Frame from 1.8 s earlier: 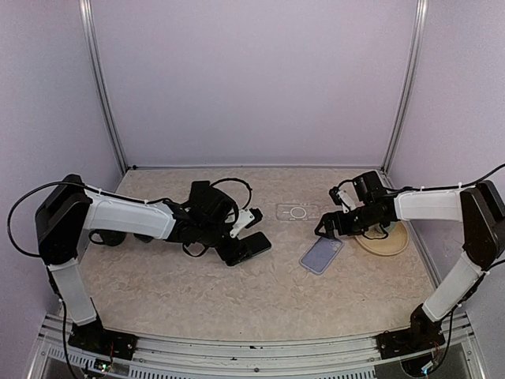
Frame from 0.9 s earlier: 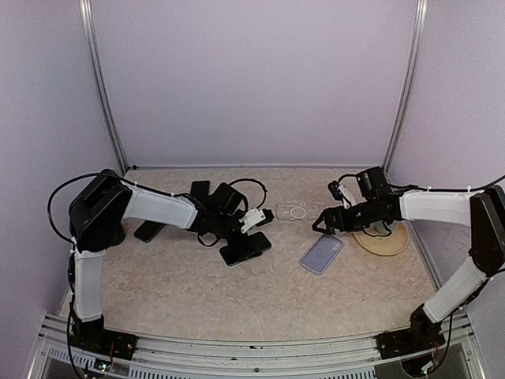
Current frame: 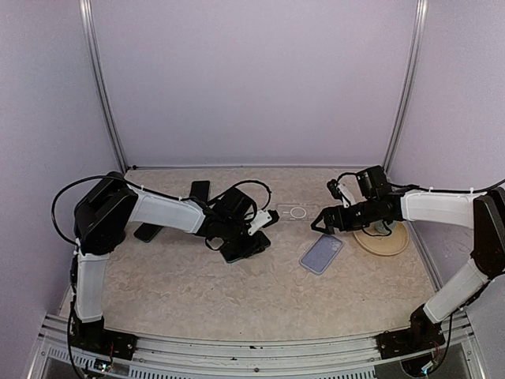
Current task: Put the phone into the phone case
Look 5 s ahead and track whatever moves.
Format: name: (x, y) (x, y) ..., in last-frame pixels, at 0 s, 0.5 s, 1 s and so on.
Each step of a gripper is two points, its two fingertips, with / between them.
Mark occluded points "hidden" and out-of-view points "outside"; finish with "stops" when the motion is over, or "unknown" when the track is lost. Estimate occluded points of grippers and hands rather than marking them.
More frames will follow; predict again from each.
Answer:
robot's left gripper: (254, 237)/(262, 250) (247, 235)/(260, 255) (236, 225)/(250, 247) (238, 226)/(251, 247) (243, 229)/(253, 245) (244, 230)/(254, 245) (247, 232)/(257, 248) (243, 229)/(255, 251) (247, 218)/(258, 240) (245, 228)/(255, 249) (247, 229)/(256, 246)
robot's right gripper: (312, 227)/(333, 225) (310, 228)/(330, 226) (309, 229)/(329, 227) (309, 229)/(329, 227) (308, 230)/(329, 228) (305, 231)/(325, 228) (299, 234)/(318, 232) (294, 235)/(313, 233) stops

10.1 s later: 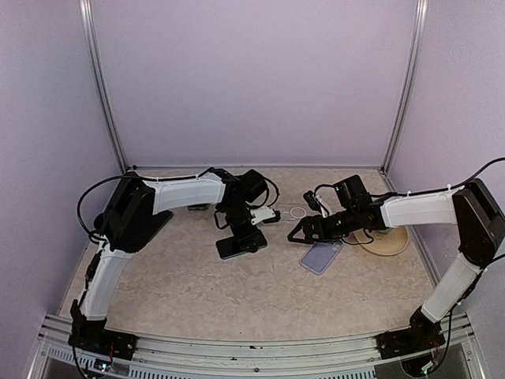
black phone: (241, 245) (243, 242) (250, 237) (257, 241) (262, 240) (264, 240) (265, 240) (268, 242) (270, 244) (274, 244) (283, 234)
robot's left gripper: (246, 235)/(254, 252) (247, 231)/(256, 248) (254, 226)/(263, 243) (261, 230)/(270, 249) (267, 227)/(276, 247) (269, 227)/(278, 247) (270, 226)/(279, 246) (274, 228)/(283, 249) (275, 230)/(284, 251) (266, 221)/(281, 248) (255, 193)/(273, 206)
robot's right gripper: (288, 238)/(307, 238) (287, 238)/(305, 238) (286, 239)/(304, 241) (282, 234)/(298, 238) (279, 229)/(291, 235) (281, 234)/(292, 242) (281, 233)/(290, 242) (281, 234)/(286, 241) (282, 237)/(282, 238) (284, 238)/(285, 239) (297, 226)/(298, 226)

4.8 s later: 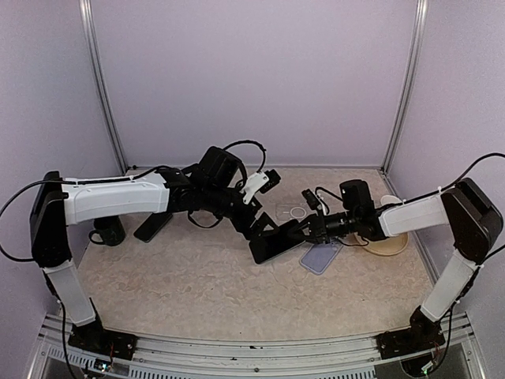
black phone: (278, 242) (288, 227) (292, 217) (292, 210) (287, 210) (284, 212) (282, 213) (274, 222) (265, 230) (257, 234) (251, 237)
robot's left gripper: (260, 208)/(277, 230) (254, 199)/(270, 205) (253, 209)/(263, 207) (269, 215)/(273, 210) (279, 216)/(280, 211) (279, 216)/(280, 214) (279, 219)/(279, 219) (270, 228)/(270, 228) (258, 233)/(258, 233) (250, 239)/(251, 238) (245, 240)/(246, 240)
robot's right gripper: (289, 234)/(290, 235) (303, 221)/(304, 222) (308, 210)/(308, 210) (309, 203)/(309, 203) (304, 205)/(304, 205) (302, 207)/(301, 208) (299, 210)/(299, 210) (302, 210)/(303, 212) (312, 212)/(319, 215) (321, 219)/(332, 220) (328, 231)/(339, 230)

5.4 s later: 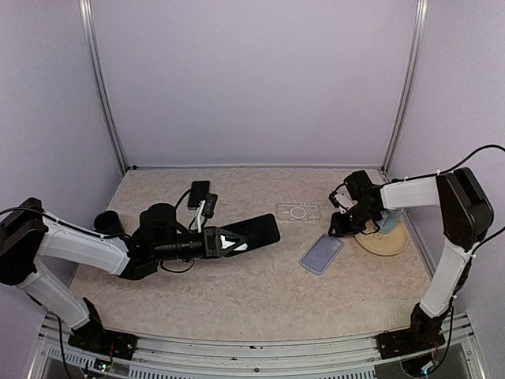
black phone: (249, 235) (247, 239) (242, 240) (231, 236) (227, 236) (230, 236) (248, 233) (261, 238) (267, 240) stops
lavender phone case: (321, 253) (319, 254) (302, 247) (285, 248) (278, 246) (271, 248) stops
robot's left gripper: (244, 239)/(244, 239) (241, 244)/(242, 243) (237, 243)/(238, 243) (228, 240)/(229, 239) (224, 239)/(225, 238) (225, 240)/(226, 240) (245, 238)/(246, 237) (259, 237)/(259, 236) (267, 236)/(268, 235) (264, 244)/(265, 243) (265, 239)/(266, 238)
robot's right gripper: (330, 234)/(337, 233) (329, 237)/(331, 237) (320, 242)/(320, 242) (306, 243)/(307, 243) (297, 240)/(299, 241) (289, 240)/(297, 241) (298, 233)/(309, 235) stops

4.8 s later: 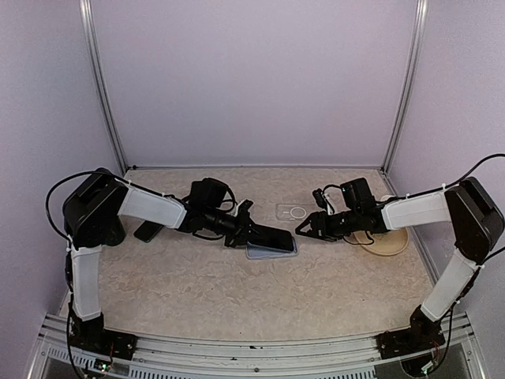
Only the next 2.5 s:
robot's right gripper: (297, 231)/(309, 234) (296, 232)/(308, 235) (292, 238)/(305, 242) (288, 242)/(301, 246) (284, 241)/(297, 245) (280, 242)/(294, 245)

